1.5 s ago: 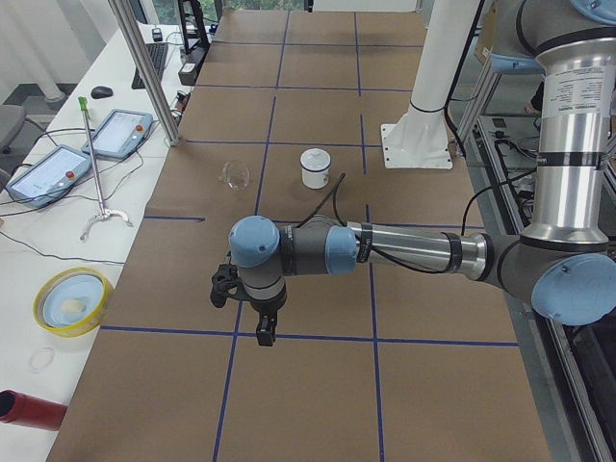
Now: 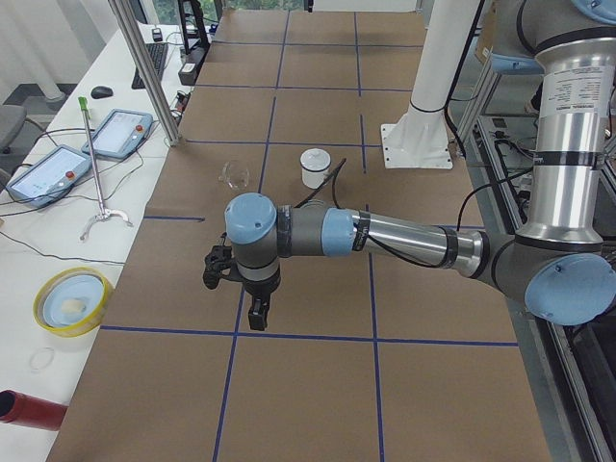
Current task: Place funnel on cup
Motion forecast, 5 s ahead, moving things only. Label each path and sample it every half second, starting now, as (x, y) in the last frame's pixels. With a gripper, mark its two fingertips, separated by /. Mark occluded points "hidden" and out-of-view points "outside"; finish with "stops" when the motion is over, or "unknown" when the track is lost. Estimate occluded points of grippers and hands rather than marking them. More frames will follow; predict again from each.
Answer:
white round lid: (315, 158) (315, 158) (315, 158) (315, 158) (315, 158) (315, 158) (315, 158) (316, 159) (324, 165) (333, 171) (336, 188)
robot's left gripper: (263, 325)/(271, 289) (263, 302)/(270, 270) (275, 236)/(272, 210) (292, 180)/(284, 159) (311, 159)/(302, 143) (320, 159)/(311, 145) (320, 160)/(312, 147) (318, 155)/(314, 150) (316, 140)/(312, 134) (336, 164)/(332, 157) (342, 191)/(337, 184)

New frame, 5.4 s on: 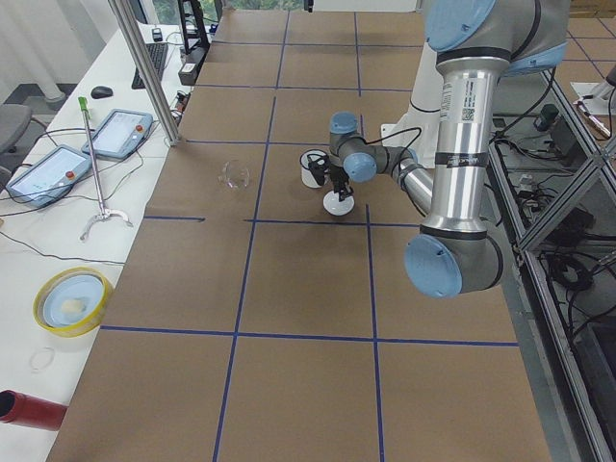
clear glass funnel: (235, 175) (235, 175) (235, 175) (235, 175) (235, 175) (235, 175) (235, 175) (235, 171) (249, 161) (272, 147) (294, 135)
robot's left gripper: (342, 201)/(338, 194) (342, 206)/(334, 193) (344, 198)/(332, 178) (295, 170)/(278, 153) (264, 175)/(246, 158) (250, 176)/(233, 161) (240, 179)/(224, 166) (228, 167)/(225, 164) (233, 145)/(231, 144) (256, 126)/(255, 125) (284, 130)/(283, 129)

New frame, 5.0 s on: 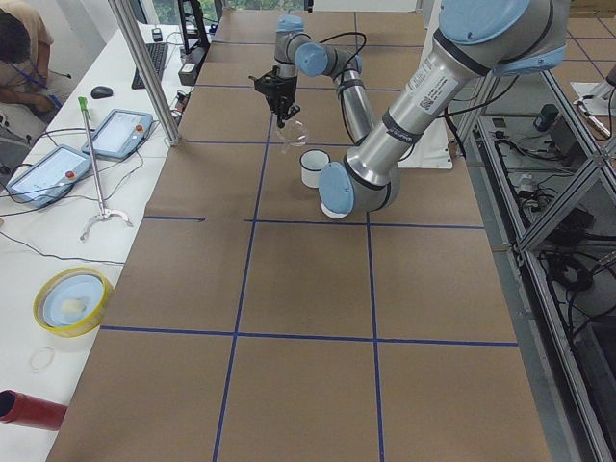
clear glass funnel: (293, 135) (311, 139) (317, 143) (316, 147) (315, 150) (315, 152) stops
robot's left gripper: (282, 129)/(280, 128) (306, 135)/(305, 134) (311, 139)/(309, 138) (309, 143)/(308, 142) (309, 145)/(308, 144) (308, 147)/(307, 147) (308, 147)/(307, 147) (310, 149)/(306, 145) (313, 152)/(303, 140) (289, 160)/(284, 143) (255, 204)/(258, 183)

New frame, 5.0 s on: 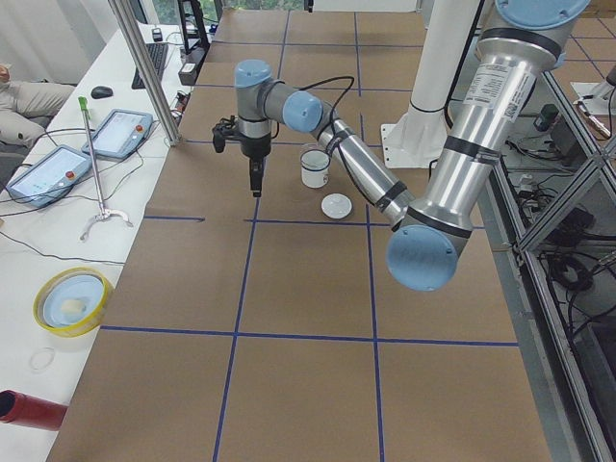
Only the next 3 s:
robot's left gripper: (257, 198)/(259, 178) (246, 283)/(255, 253) (266, 341)/(274, 306) (272, 339)/(275, 303) (279, 339)/(279, 302) (280, 337)/(279, 301) (278, 333)/(278, 297)

